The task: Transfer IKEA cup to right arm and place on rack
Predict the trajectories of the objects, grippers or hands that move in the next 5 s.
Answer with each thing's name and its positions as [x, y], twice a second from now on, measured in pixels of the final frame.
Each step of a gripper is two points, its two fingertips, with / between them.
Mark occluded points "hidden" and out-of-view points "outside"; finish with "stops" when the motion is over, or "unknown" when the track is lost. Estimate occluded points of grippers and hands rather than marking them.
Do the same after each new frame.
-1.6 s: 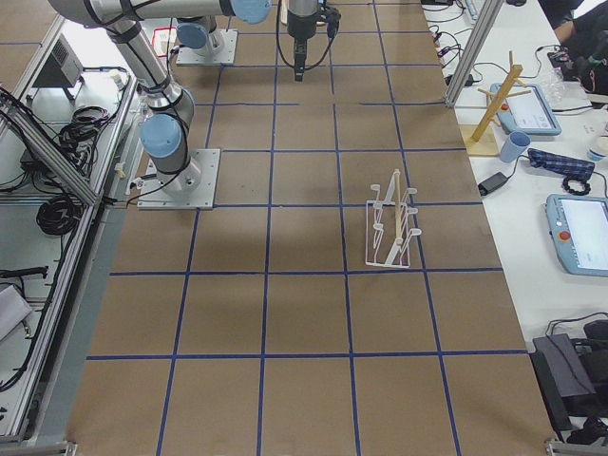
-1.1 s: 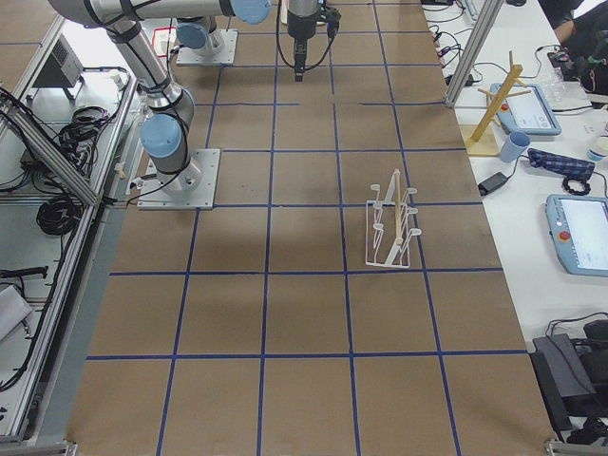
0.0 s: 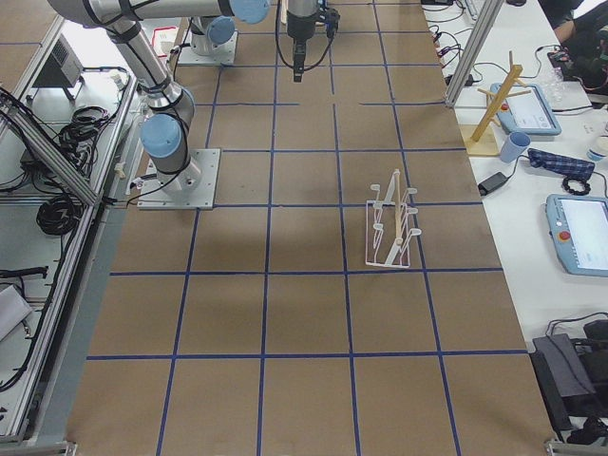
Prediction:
robot's right gripper: [298, 63]/[297, 82] [303, 60]/[299, 80] [325, 42]/[314, 65] [335, 12]/[322, 39] [316, 5]/[310, 36] outside/[305, 26] outside/[304, 22] outside/[305, 17] stops

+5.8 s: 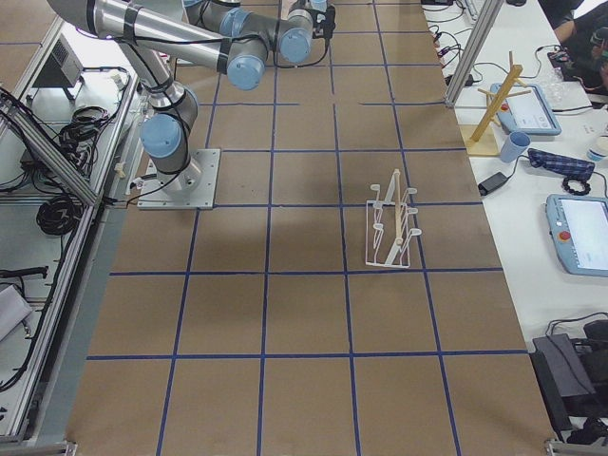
robot's right gripper: outside/[304, 16] outside/[304, 16] outside/[304, 16] outside/[305, 11] outside/[307, 10] outside/[312, 11] outside/[313, 15] outside/[315, 13] outside/[317, 17] outside/[319, 13] outside/[319, 5]

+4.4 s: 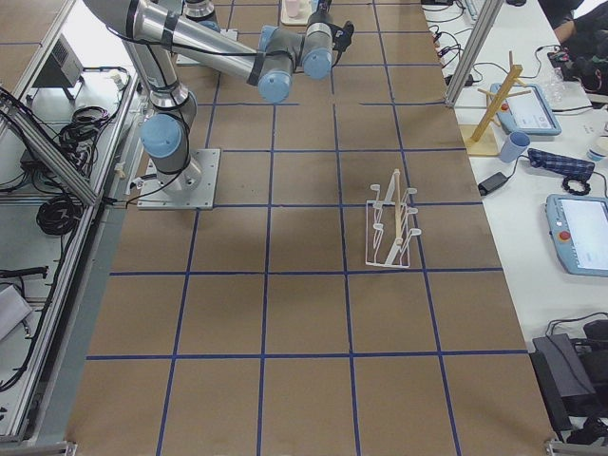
pale grey IKEA cup: hidden hidden hidden hidden hidden hidden hidden hidden hidden [327, 92] [337, 116]
robot's left gripper: outside outside outside outside outside outside outside outside outside [321, 3]/[321, 9] outside
robot's right gripper: outside/[317, 17] outside/[319, 6] outside/[317, 2] outside outside outside outside [333, 3]/[323, 22] [334, 38]/[325, 56] [333, 81]/[327, 97] [337, 112]/[334, 127]

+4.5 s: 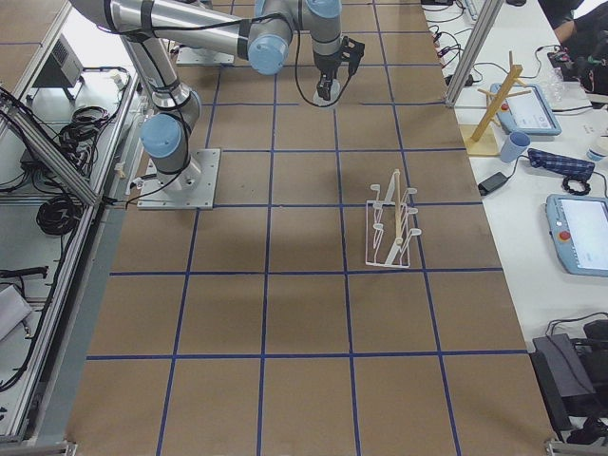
pale grey IKEA cup: [327, 92] [337, 117] [348, 143] [358, 168] [366, 177] [372, 179] [378, 180] [379, 186] [379, 191] [379, 194] [379, 196]
robot's left gripper: [321, 3]/[322, 10] outside outside outside outside outside outside outside outside outside outside
robot's right gripper: [333, 82]/[327, 99] [338, 113]/[335, 128] [355, 134]/[354, 148] [364, 155]/[363, 170] [370, 165]/[370, 179] [379, 165]/[379, 180] [381, 167]/[382, 182] [382, 170]/[382, 185] [381, 176]/[382, 191] [385, 182]/[386, 197] [384, 183]/[385, 198]

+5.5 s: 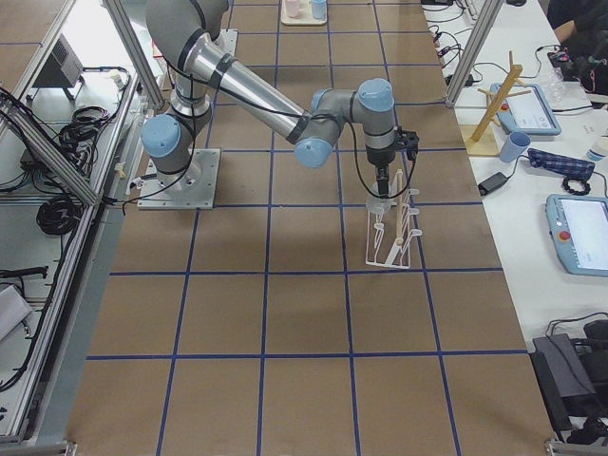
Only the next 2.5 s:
robot's right gripper: [384, 177]/[385, 198] [372, 158]/[372, 179] [341, 117]/[340, 139] [314, 84]/[313, 105] [298, 67]/[297, 87] [297, 64]/[296, 83]

